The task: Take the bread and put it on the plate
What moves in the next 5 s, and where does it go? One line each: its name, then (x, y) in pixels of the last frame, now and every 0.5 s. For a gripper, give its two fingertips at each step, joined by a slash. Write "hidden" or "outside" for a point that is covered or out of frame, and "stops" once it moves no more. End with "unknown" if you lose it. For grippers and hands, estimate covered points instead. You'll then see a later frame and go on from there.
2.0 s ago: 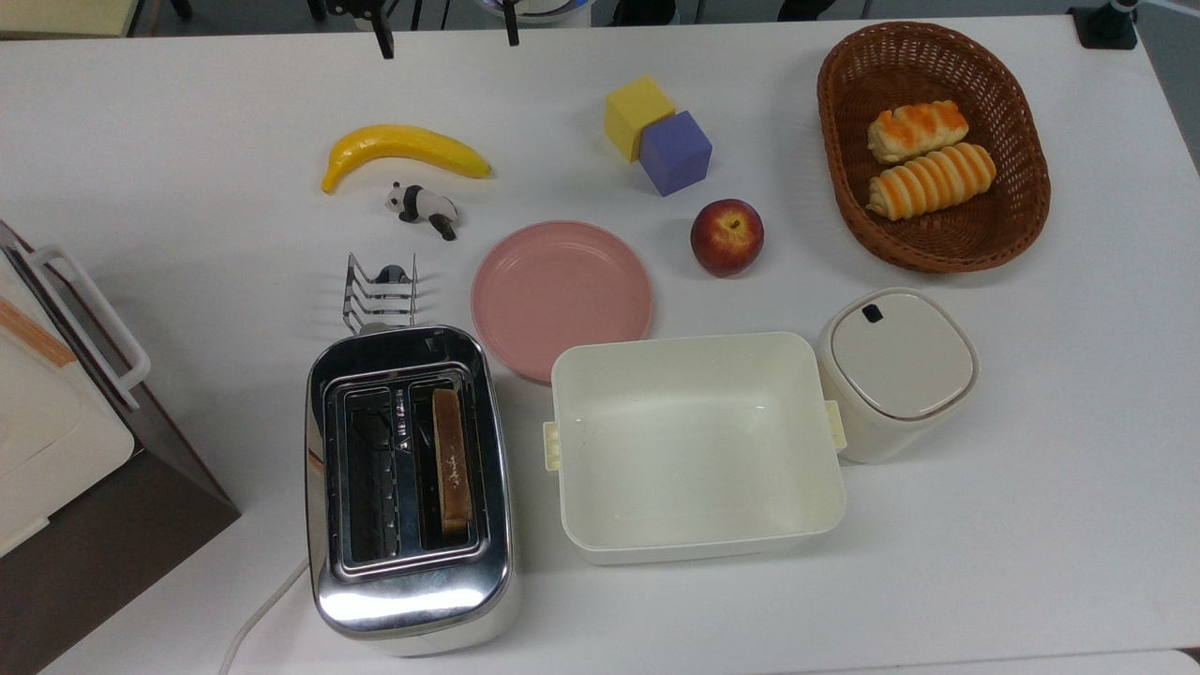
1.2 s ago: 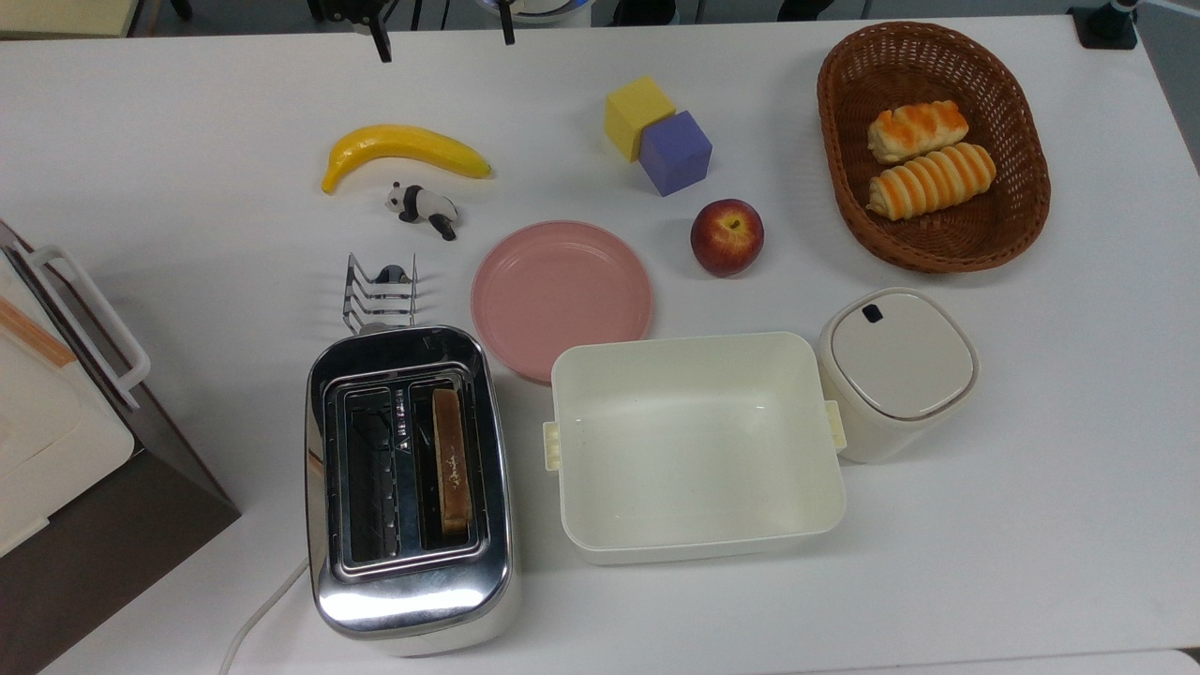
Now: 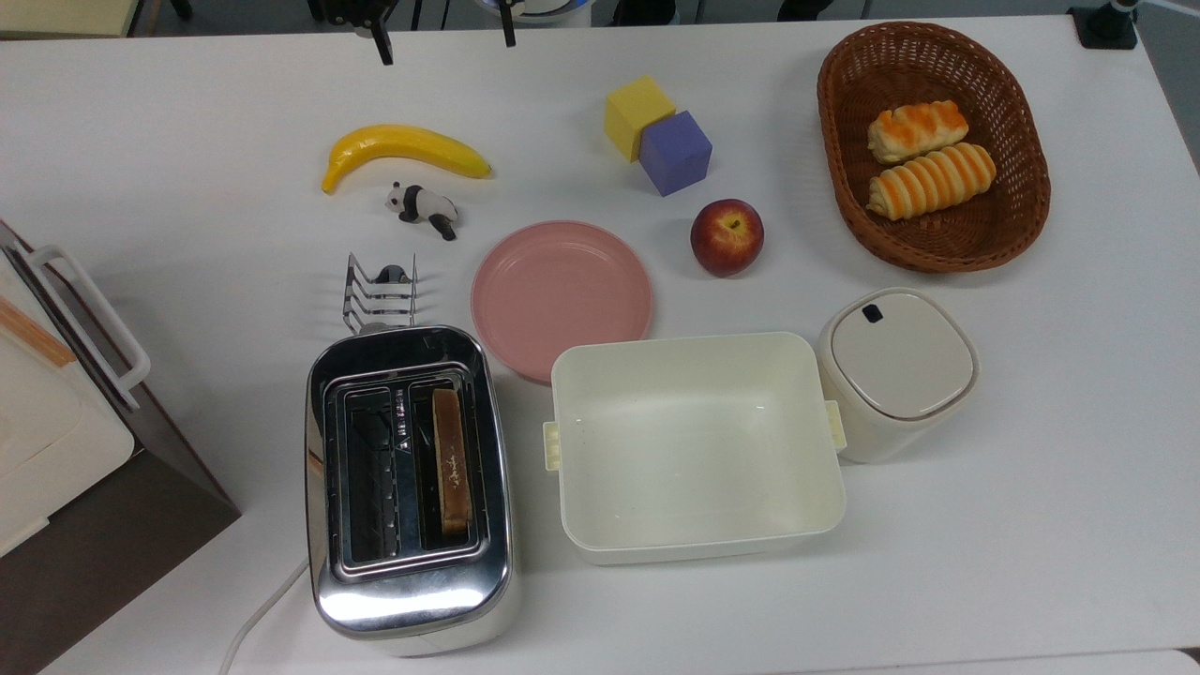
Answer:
gripper: (395, 60)/(506, 43) (394, 60)/(505, 43) (394, 60)/(505, 44) (395, 63)/(506, 47) (396, 65)/(506, 47) (397, 69)/(506, 50) (396, 77)/(504, 57) (371, 166)/(487, 152) (369, 231)/(485, 219) (368, 235)/(484, 222) (363, 246)/(481, 234)

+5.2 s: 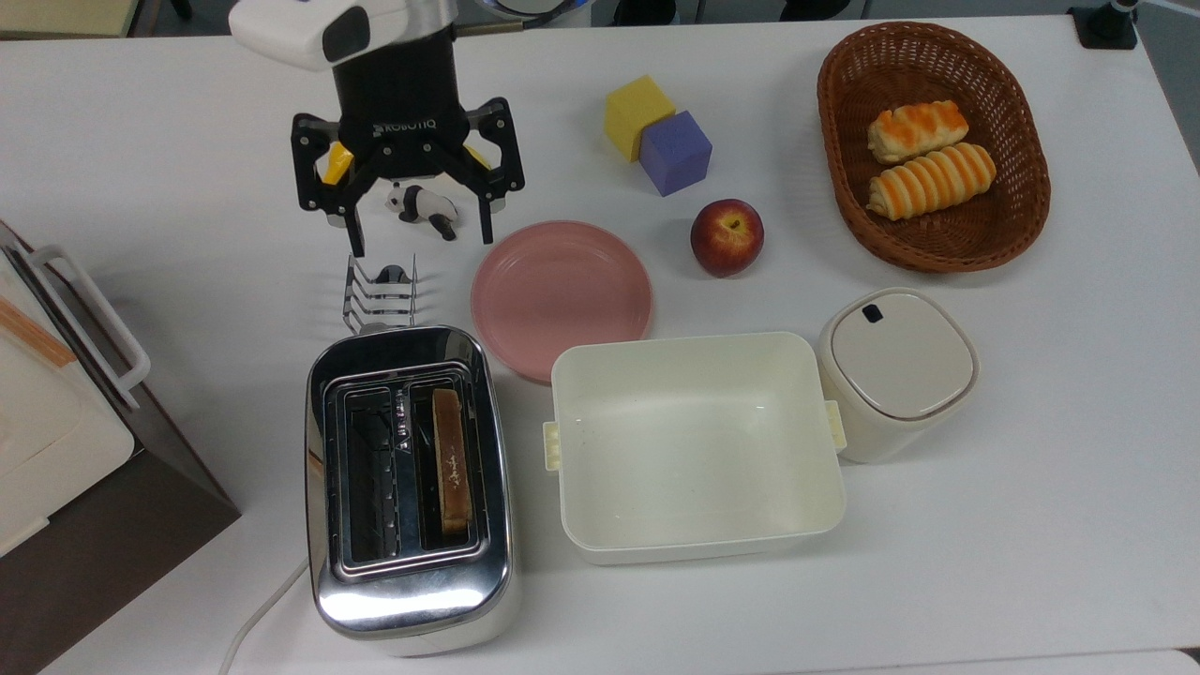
gripper: (364, 250)/(481, 239) (365, 277)/(480, 266) (352, 300)/(469, 291) (356, 341)/(469, 332) (352, 367)/(466, 359) (360, 375)/(474, 364) (371, 390)/(482, 379) (372, 408)/(482, 397) (374, 417)/(468, 407) (411, 422)/(424, 421) (412, 414)/(423, 412)

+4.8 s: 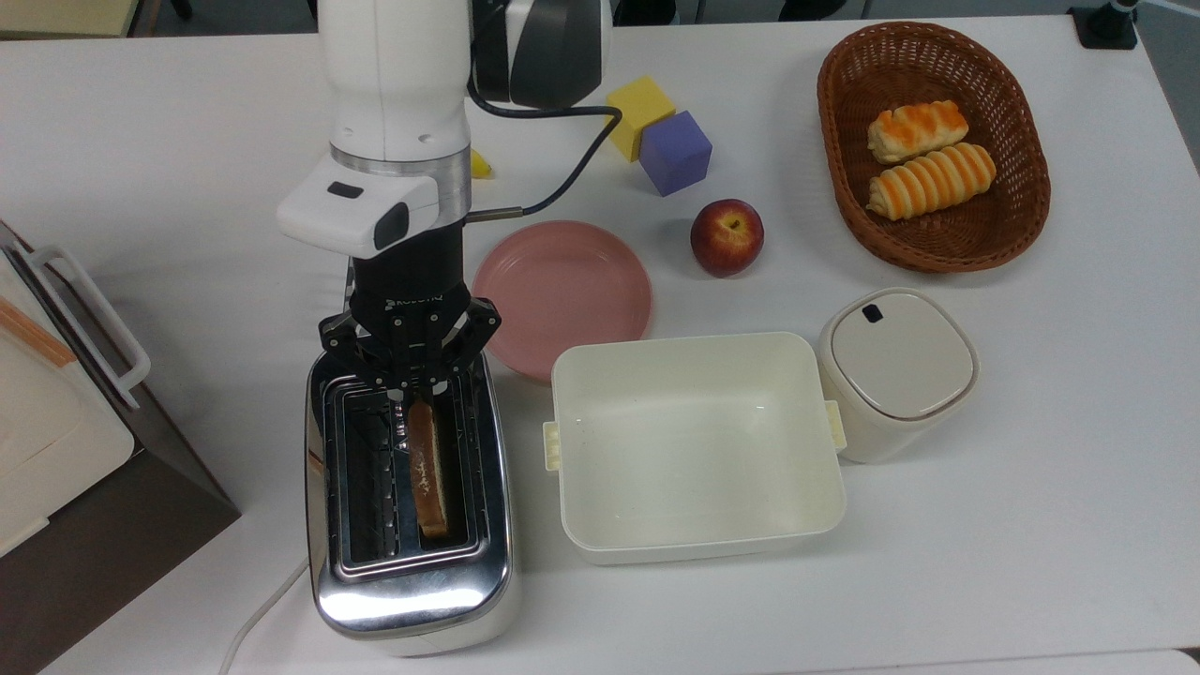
slice of brown bread: (428, 467) (435, 428) (487, 209) (499, 162) (527, 201) (529, 276) (530, 287) (519, 292) (517, 295) (561, 289) (561, 294)
gripper: (412, 422)/(424, 420) (418, 364)/(429, 362) (463, 169)/(473, 165) (479, 118)/(488, 113) (513, 172)/(521, 167) (515, 251)/(523, 246) (524, 267)/(532, 261) (504, 268)/(511, 262) (488, 277)/(523, 256) (463, 282)/(545, 243) (455, 272)/(542, 236)

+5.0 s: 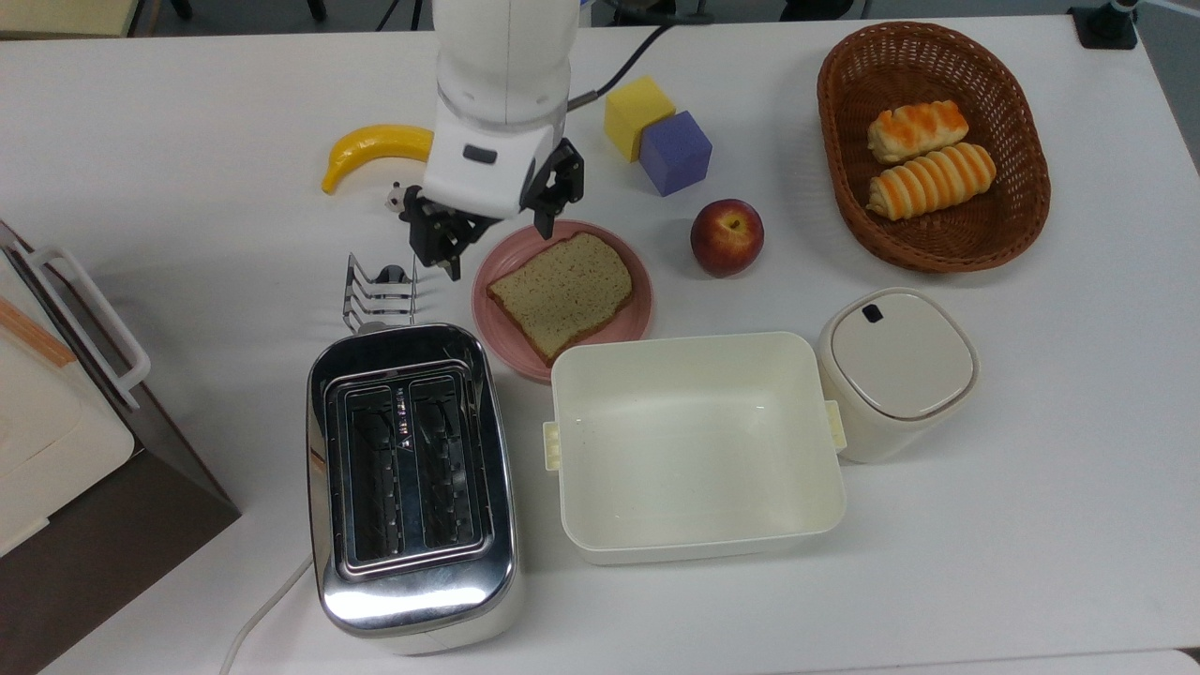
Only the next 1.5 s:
gripper: (458, 275)/(543, 238) (410, 121)/(521, 108) (385, 36)/(499, 39) (368, 11)/(483, 15)

